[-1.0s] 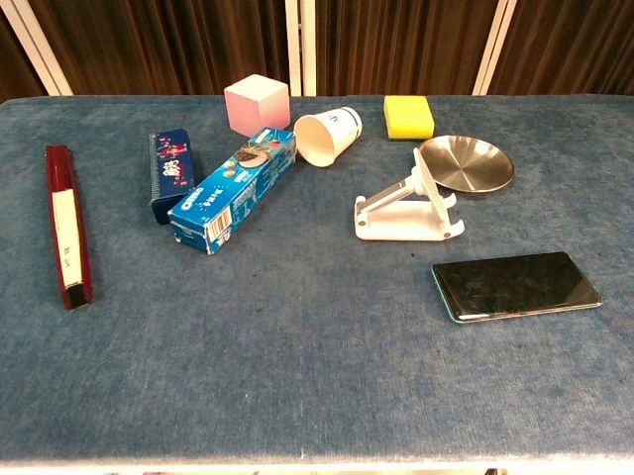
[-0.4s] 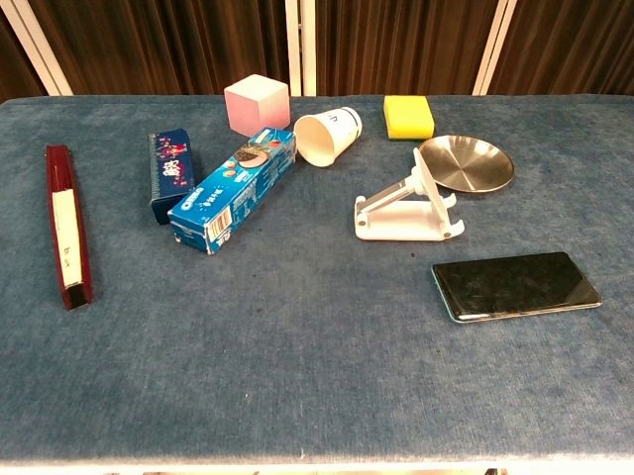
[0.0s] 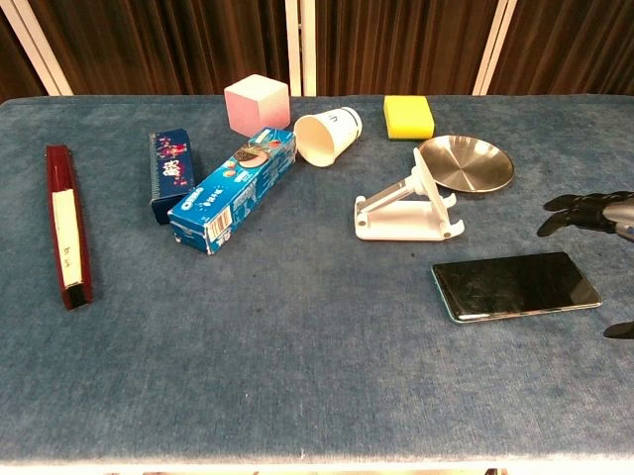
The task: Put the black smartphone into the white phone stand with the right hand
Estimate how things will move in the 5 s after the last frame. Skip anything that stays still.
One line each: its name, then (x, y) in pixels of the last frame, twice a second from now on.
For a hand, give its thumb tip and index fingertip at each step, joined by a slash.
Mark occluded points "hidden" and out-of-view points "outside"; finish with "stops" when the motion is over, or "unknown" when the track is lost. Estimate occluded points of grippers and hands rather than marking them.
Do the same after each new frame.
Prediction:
black smartphone: (514, 286) (514, 286) (516, 288) (531, 289) (535, 278) (530, 262) (523, 209) (492, 144) (469, 126) (451, 134) (439, 141)
right five-fingered robot hand: (606, 333)/(539, 234) (521, 338)/(461, 251) (517, 337)/(470, 261) (524, 325)/(491, 266) (529, 314)/(496, 252) (524, 299)/(489, 237) (518, 244)/(489, 179) (489, 167)/(468, 107) (462, 142)/(447, 111) (442, 150)/(429, 123) (430, 156)/(416, 130)

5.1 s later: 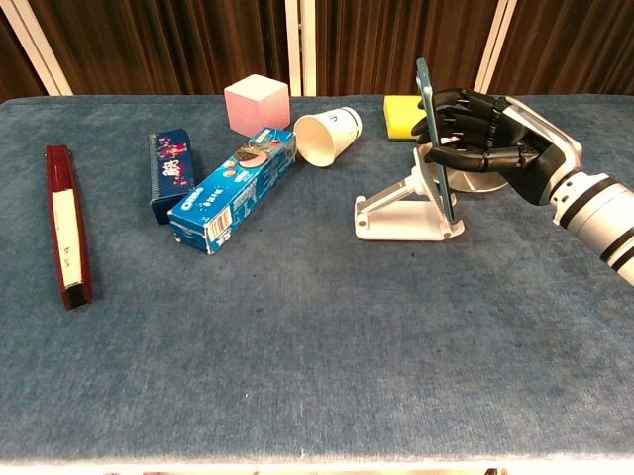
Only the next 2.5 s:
black smartphone: (437, 142) (438, 147) (434, 152) (432, 156) (428, 163) (427, 164)
right five-fingered robot hand: (428, 156)/(414, 132) (428, 159)/(415, 137) (425, 165)/(410, 140) (425, 172)/(407, 138) (436, 169)/(419, 118) (519, 171)/(508, 69)

